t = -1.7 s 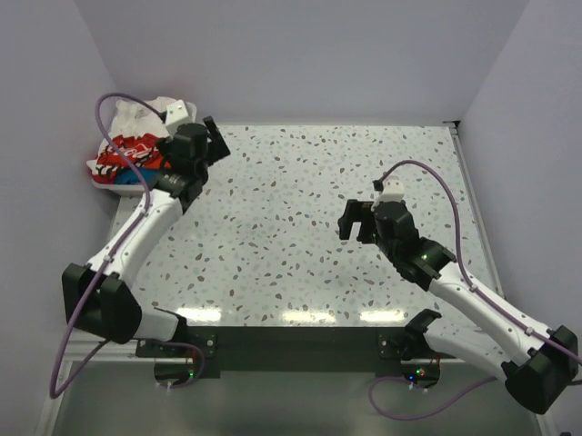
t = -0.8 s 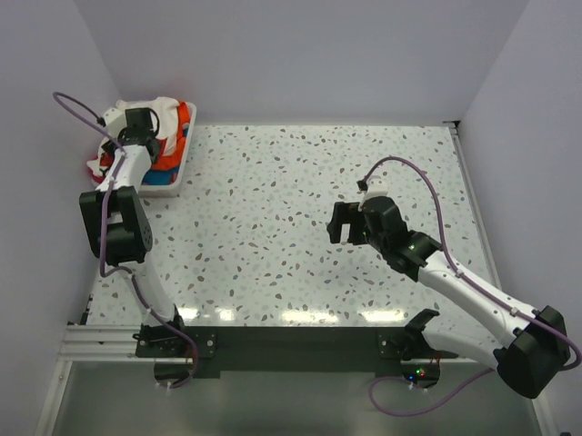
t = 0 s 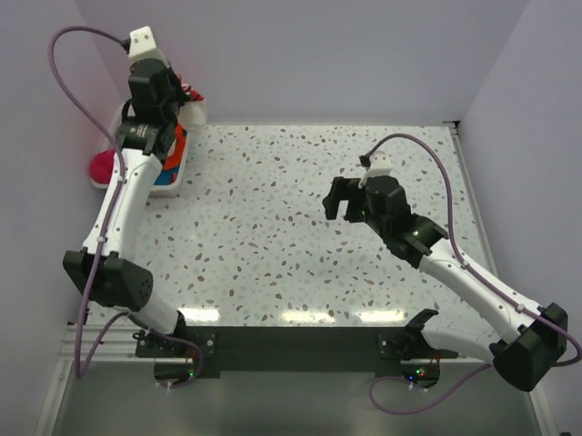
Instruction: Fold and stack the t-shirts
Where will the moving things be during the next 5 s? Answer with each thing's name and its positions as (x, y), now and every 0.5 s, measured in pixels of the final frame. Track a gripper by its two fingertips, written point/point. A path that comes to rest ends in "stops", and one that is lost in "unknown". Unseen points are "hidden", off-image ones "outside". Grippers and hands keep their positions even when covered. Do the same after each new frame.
white Coca-Cola t-shirt: (175, 109) (260, 155) (266, 194) (266, 200) (266, 200) (300, 198) (301, 210) (296, 214) stops
robot's left gripper: (171, 82)/(172, 82) (232, 97)/(235, 97) (232, 201)/(251, 195) (247, 248)/(270, 245) (256, 242)/(257, 242) (221, 206)/(221, 206) (205, 165)/(221, 158) (243, 216)/(257, 214) (246, 247)/(263, 245) (251, 246)/(258, 245) (249, 237)/(249, 237)
robot's right gripper: (324, 200)/(355, 198) (334, 183)/(366, 184) (318, 208)/(346, 208) (289, 192)/(314, 192) (295, 181)/(295, 181) (354, 161)/(354, 161) (360, 165)/(381, 167) (359, 201)/(374, 204) (352, 202)/(368, 205) (349, 201)/(368, 206) (335, 212)/(352, 217)

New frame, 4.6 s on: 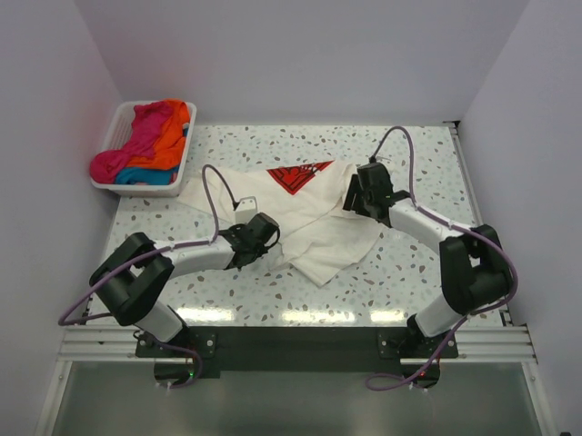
white Coca-Cola t-shirt: (296, 213) (296, 213) (295, 213) (294, 212) (300, 210) (312, 208) (323, 205) (301, 123) (316, 92) (311, 178) (307, 204)
robot's left gripper: (253, 245)/(254, 245) (248, 235)/(248, 235) (240, 233)/(240, 233) (236, 231)/(236, 231) (226, 213)/(226, 213) (180, 152)/(180, 152) (184, 111)/(184, 111) (210, 37)/(210, 37) (184, 53)/(184, 53) (201, 220)/(201, 220) (200, 245)/(200, 245)
robot's right gripper: (348, 204)/(367, 209) (337, 213)/(352, 219) (343, 214)/(354, 222) (345, 214)/(351, 219) (363, 204)/(363, 204) (455, 136)/(455, 136) (457, 80)/(457, 80) (390, 28)/(390, 28) (441, 47)/(441, 47) (403, 219)/(403, 219) (402, 249)/(402, 249)

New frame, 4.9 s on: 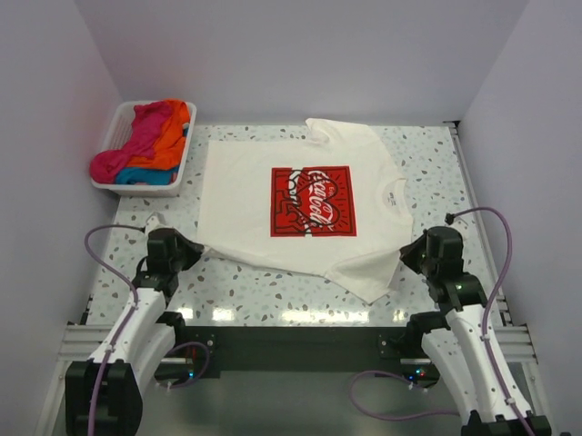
white Coca-Cola t-shirt: (307, 205) (307, 194) (307, 189) stops
robot's left gripper: (200, 246)/(200, 246) (199, 224)/(199, 224) (200, 214)/(200, 214) (202, 204)/(202, 204) (196, 207)/(210, 193) (208, 232)/(225, 219) (209, 233)/(225, 221) (209, 229)/(225, 217) (207, 229)/(223, 216) (206, 219)/(222, 206) (207, 221)/(215, 215)
robot's right gripper: (402, 249)/(402, 249) (397, 221)/(397, 221) (399, 211)/(399, 211) (401, 200)/(401, 200) (395, 188)/(406, 198) (380, 211)/(394, 217) (390, 213)/(390, 213) (385, 183)/(385, 183) (384, 185)/(384, 185) (384, 172)/(393, 181) (373, 185)/(384, 192)

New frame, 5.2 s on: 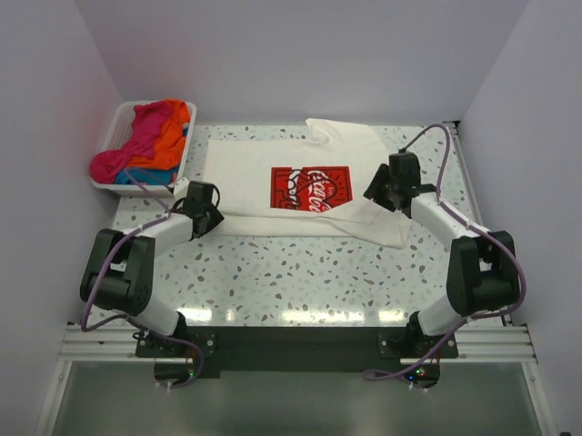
robot's left gripper: (208, 225)/(217, 218) (208, 218)/(217, 211) (207, 216)/(216, 208) (208, 211)/(215, 203) (207, 201)/(211, 197) (207, 198)/(210, 195) (207, 197)/(210, 194) (207, 197)/(210, 194) (204, 197)/(208, 192) (201, 190)/(215, 175) (206, 222)/(221, 208)
robot's right gripper: (366, 194)/(377, 200) (367, 210)/(378, 216) (367, 214)/(378, 219) (367, 218)/(377, 223) (366, 219)/(377, 224) (362, 220)/(371, 223) (364, 217)/(364, 217) (359, 182)/(359, 182) (354, 173)/(354, 173) (348, 163)/(361, 166) (366, 196)/(381, 201)

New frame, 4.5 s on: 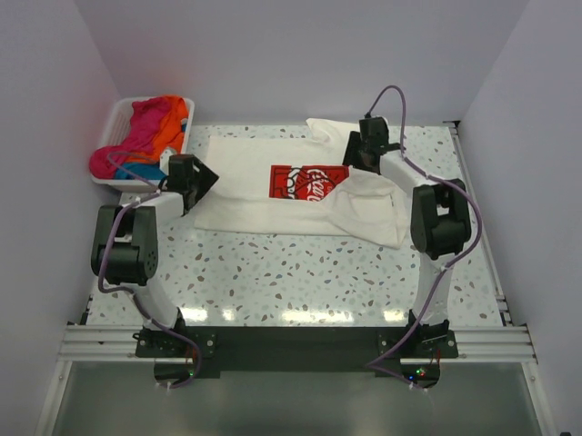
white Coca-Cola t-shirt: (306, 183) (306, 183) (306, 183) (306, 183) (307, 185) (305, 191) (304, 199) (303, 206) (303, 212) (307, 215) (316, 215)
robot's left gripper: (202, 191)/(215, 175) (204, 226)/(219, 211) (191, 239)/(205, 222) (194, 229)/(205, 217) (203, 223)/(203, 223) (197, 232)/(197, 232) (187, 265)/(194, 256) (181, 246)/(195, 231) (185, 240)/(200, 226) (190, 228)/(206, 214) (201, 232)/(214, 221)
robot's right gripper: (347, 162)/(362, 165) (367, 201)/(382, 206) (377, 236)/(395, 245) (388, 238)/(404, 248) (395, 243)/(396, 243) (410, 234)/(410, 234) (405, 249)/(420, 261) (381, 224)/(391, 228) (360, 203)/(365, 205) (353, 203)/(366, 207) (368, 204)/(381, 209)

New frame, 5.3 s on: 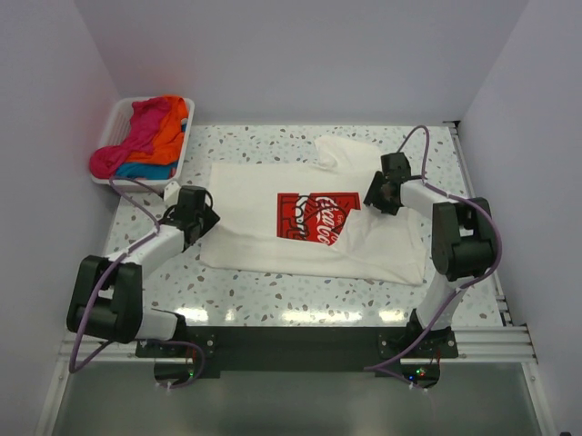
robot's left gripper: (203, 226)/(213, 217) (212, 226)/(219, 220) (215, 226)/(215, 226) (210, 226)/(210, 226) (205, 226)/(208, 224) (204, 164)/(219, 153) (215, 160)/(227, 154) (211, 165)/(222, 160) (205, 164)/(217, 159) (207, 160)/(218, 156) (210, 159)/(216, 157)
robot's right gripper: (368, 205)/(381, 210) (368, 205)/(381, 211) (368, 205)/(381, 211) (368, 205)/(381, 211) (369, 202)/(383, 208) (370, 159)/(386, 165) (369, 145)/(384, 149) (370, 144)/(388, 148) (373, 146)/(391, 150) (370, 146)/(389, 149) (368, 148)/(382, 151)

